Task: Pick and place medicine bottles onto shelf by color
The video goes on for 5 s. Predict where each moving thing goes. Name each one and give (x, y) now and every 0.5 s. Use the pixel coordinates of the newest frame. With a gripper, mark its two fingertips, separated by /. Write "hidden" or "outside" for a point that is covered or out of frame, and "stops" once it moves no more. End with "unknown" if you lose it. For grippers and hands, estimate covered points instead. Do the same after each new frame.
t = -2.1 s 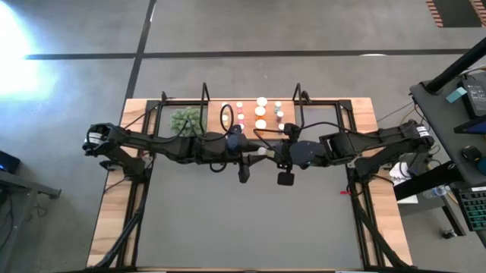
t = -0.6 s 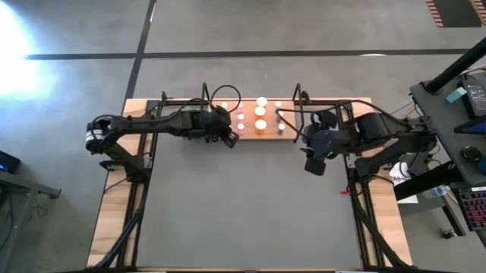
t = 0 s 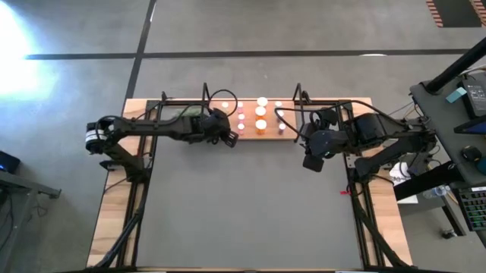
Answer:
robot's left gripper: (226, 126)/(230, 128) (234, 130)/(237, 134) (232, 132)/(233, 137) (231, 134)/(231, 138) (228, 128)/(229, 133) stops

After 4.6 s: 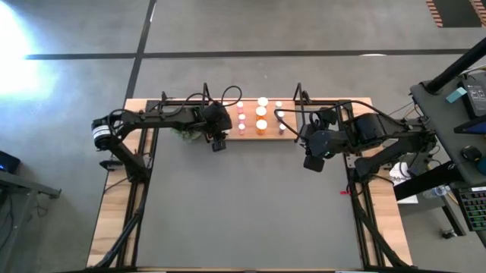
robot's left gripper: (226, 128)/(227, 133) (226, 127)/(227, 131) (226, 127)/(227, 131) (225, 126)/(227, 132) (225, 121)/(227, 128) (226, 118)/(227, 126) (227, 121)/(229, 128) (230, 111)/(232, 119) (218, 96)/(221, 105) (176, 98)/(181, 105) (187, 109)/(189, 117)
robot's right gripper: (301, 144)/(304, 133) (301, 144)/(304, 133) (301, 144)/(304, 133) (301, 144)/(304, 133) (301, 144)/(304, 133) (301, 144)/(304, 133) (302, 144)/(305, 133) (302, 143)/(305, 133) (313, 125)/(317, 115) (307, 139)/(310, 128) (295, 148)/(297, 139)

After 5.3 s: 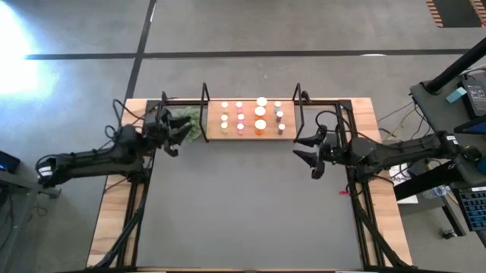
robot's left gripper: (191, 116)/(193, 123) (194, 129)/(195, 135) (195, 134)/(196, 140) (199, 137)/(200, 142) (203, 141)/(205, 146) (202, 141)/(203, 146) (189, 132)/(189, 138) (179, 128)/(178, 135) (181, 129)/(180, 135) stops
robot's right gripper: (292, 150)/(294, 141) (292, 157)/(294, 149) (295, 158)/(295, 152) (294, 159)/(295, 153) (294, 159)/(295, 153) (298, 157)/(298, 151) (313, 147)/(311, 141) (321, 143)/(318, 138) stops

